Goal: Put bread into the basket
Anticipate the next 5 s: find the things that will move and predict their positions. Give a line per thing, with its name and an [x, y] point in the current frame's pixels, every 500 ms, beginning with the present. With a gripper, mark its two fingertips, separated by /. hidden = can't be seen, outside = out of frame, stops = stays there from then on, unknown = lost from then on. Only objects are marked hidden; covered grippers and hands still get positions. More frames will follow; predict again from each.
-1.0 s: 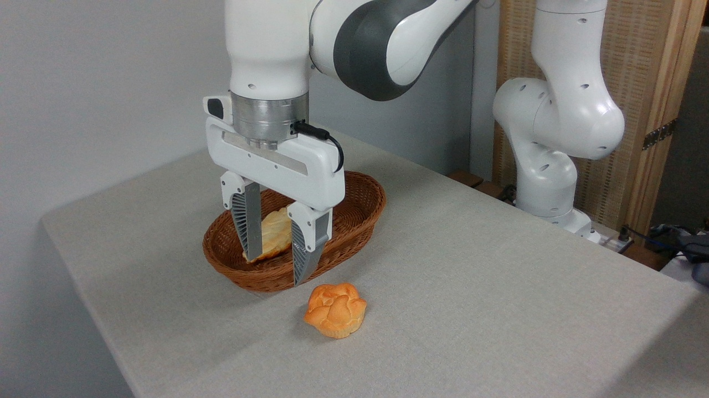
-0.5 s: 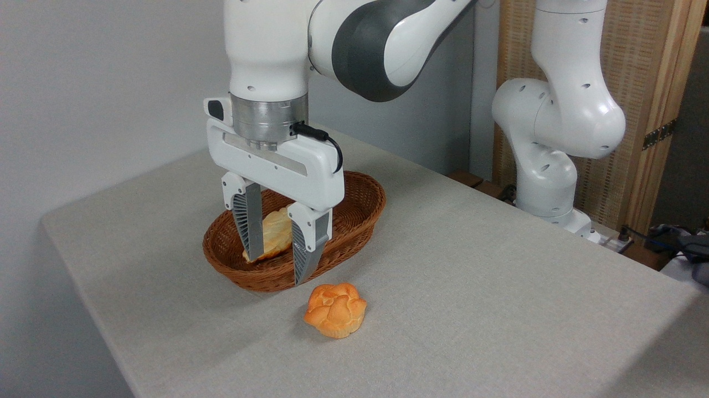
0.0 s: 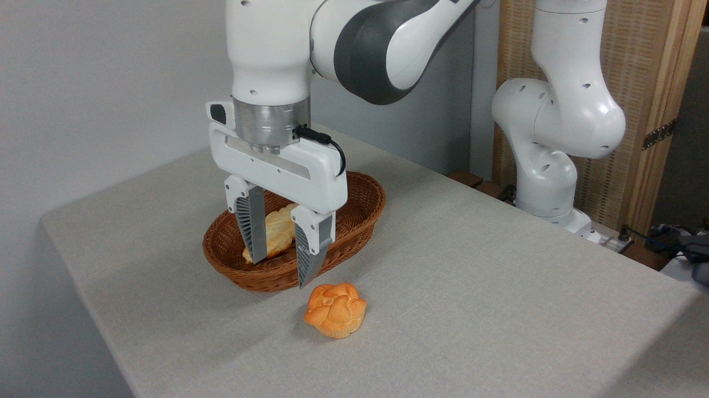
round orange bread roll: [336, 310] [336, 310] [336, 310] [336, 310] [335, 310] [335, 310] [321, 294] [298, 267] [284, 241] [287, 226] [300, 239]
robot gripper: [256, 263]/[301, 287] [286, 284]/[335, 307] [307, 296]/[354, 317] [312, 300]/[360, 321] [316, 301]/[355, 318] [319, 301]/[351, 316] [307, 285]/[335, 299] [284, 258]/[312, 272] [271, 232]/[298, 247] [271, 214]/[299, 229] [267, 212]/[304, 231]

